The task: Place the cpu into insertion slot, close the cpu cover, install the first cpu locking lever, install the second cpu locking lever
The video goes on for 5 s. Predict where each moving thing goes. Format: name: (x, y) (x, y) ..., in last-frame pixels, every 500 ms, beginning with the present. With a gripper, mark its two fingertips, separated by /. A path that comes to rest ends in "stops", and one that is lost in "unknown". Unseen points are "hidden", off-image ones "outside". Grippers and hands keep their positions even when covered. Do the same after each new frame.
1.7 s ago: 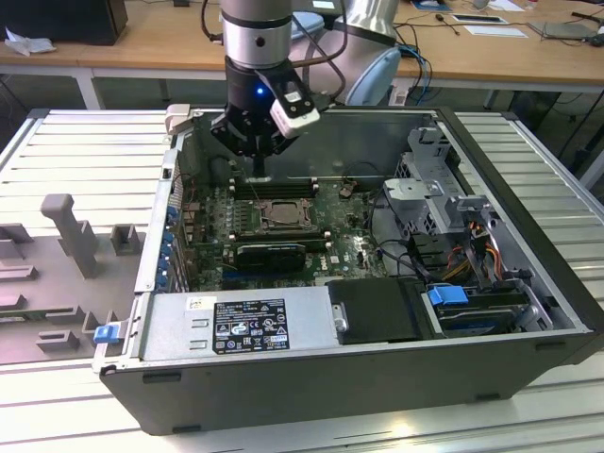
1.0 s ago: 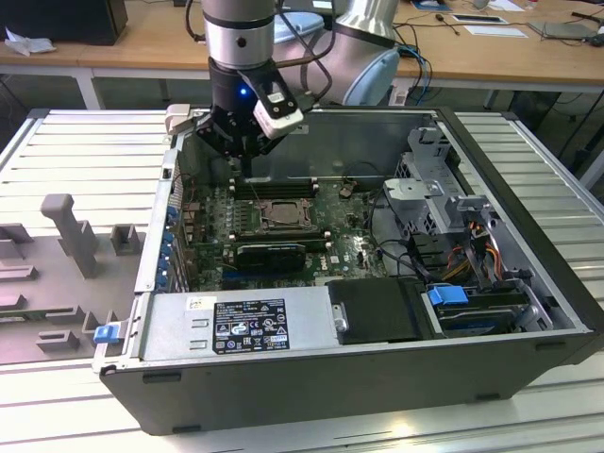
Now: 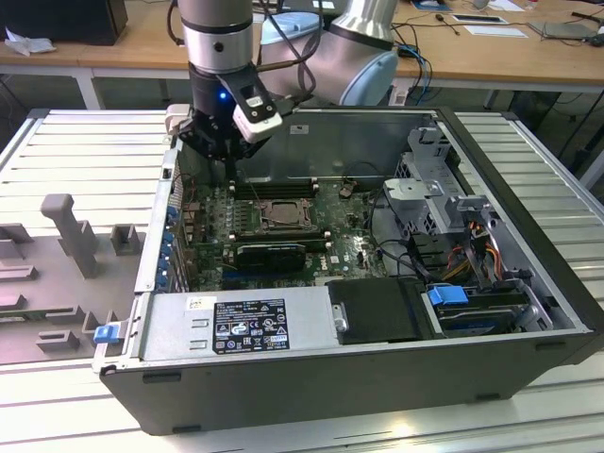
metal cpu locking lever: (251, 185) (251, 185) (255, 186) (264, 188) (273, 190) (280, 192) stops
gripper: (230, 192)/(230, 192) (230, 194)/(230, 194) (232, 192)/(231, 192) (238, 189)/(237, 189) (252, 188)/(252, 188) (266, 187)/(265, 187) (272, 189)/(272, 190) stops

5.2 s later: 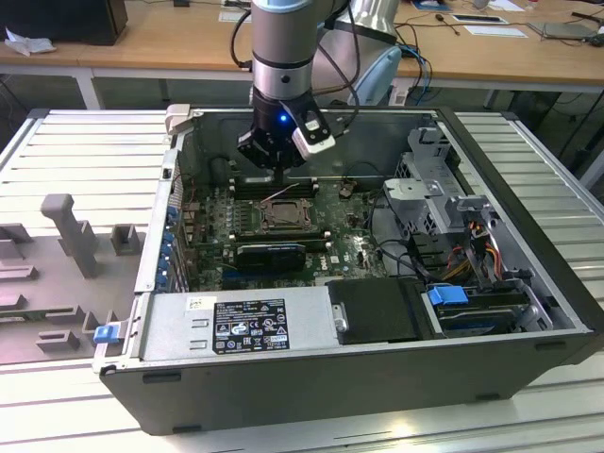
gripper: (276, 194)/(276, 194) (283, 195)/(283, 195) (288, 197)/(287, 197) (290, 201)/(289, 201) (291, 204)/(290, 204) (291, 206)/(291, 206) (291, 208)/(291, 208) (291, 209)/(291, 209) (292, 207)/(291, 207) (292, 201)/(292, 201) (292, 202)/(292, 202)

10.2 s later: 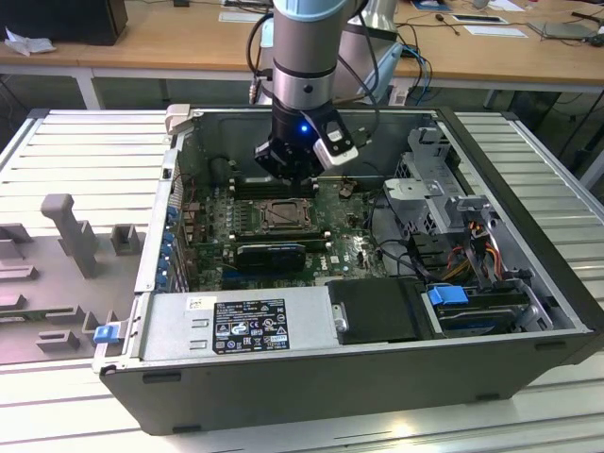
gripper: (295, 205)/(295, 205) (296, 208)/(295, 208) (297, 212)/(296, 212) (297, 215)/(297, 215) (297, 214)/(297, 214) (298, 211)/(297, 211) (298, 214)/(298, 214) (299, 218)/(299, 219) stops

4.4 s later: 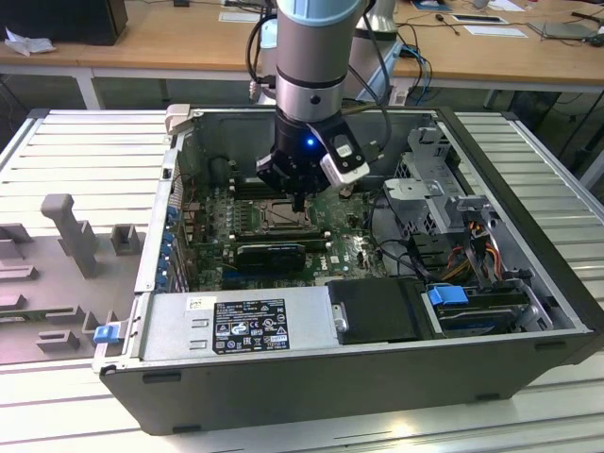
gripper: (300, 221)/(299, 221) (300, 219)/(300, 219) (301, 224)/(300, 224) (297, 227)/(297, 227) (289, 231)/(289, 231) (279, 235)/(278, 235) (276, 239)/(276, 239) (271, 241)/(271, 241) (268, 241)/(267, 241) (265, 242)/(264, 242) (263, 243)/(262, 243)

